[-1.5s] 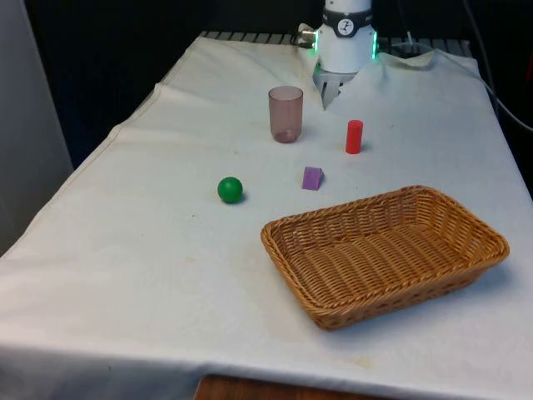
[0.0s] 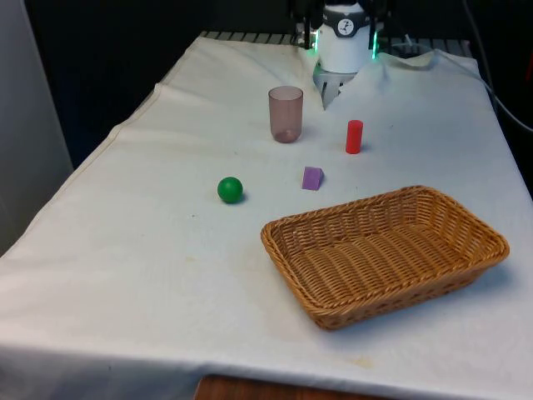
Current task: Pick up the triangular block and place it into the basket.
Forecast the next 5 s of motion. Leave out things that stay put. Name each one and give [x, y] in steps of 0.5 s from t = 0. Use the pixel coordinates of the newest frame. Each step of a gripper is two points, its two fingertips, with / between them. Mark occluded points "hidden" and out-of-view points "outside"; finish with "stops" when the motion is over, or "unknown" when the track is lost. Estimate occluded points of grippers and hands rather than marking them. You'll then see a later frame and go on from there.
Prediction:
purple triangular block: [313, 178] [313, 178] [313, 178] [313, 178] [313, 178] [313, 178] [313, 178] [313, 178] [314, 176] [316, 167] [321, 155]
black two-finger gripper: [306, 47]/[371, 49] [302, 74]/[364, 76] [300, 98]/[358, 102] [297, 118]/[354, 123] [296, 135]/[350, 143] [294, 147]/[347, 155] [292, 158]/[344, 167] [296, 169]/[336, 177] [304, 176]/[325, 180] [306, 166]/[327, 169] [311, 156]/[332, 159]

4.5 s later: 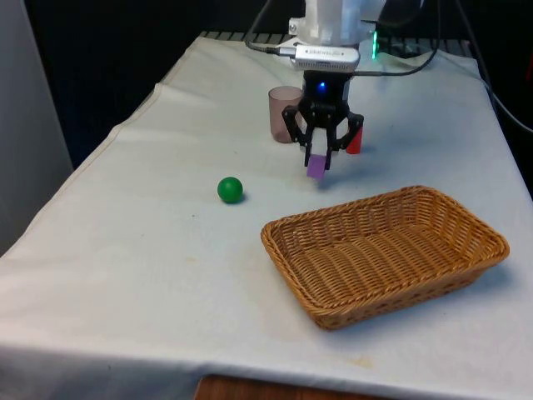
purple triangular block: [316, 167] [321, 155] [332, 135] [346, 153] [360, 172] [369, 209] [377, 239] [392, 244] [391, 255] stops
black two-finger gripper: [306, 166]/[327, 169] [311, 156]/[332, 159] [321, 137]/[344, 139] [333, 155]/[359, 158] [346, 173]/[373, 176] [355, 209]/[383, 213] [352, 237]/[391, 242] [338, 238]/[406, 246] [341, 239]/[408, 247] [351, 219]/[421, 226] [355, 187]/[429, 193]

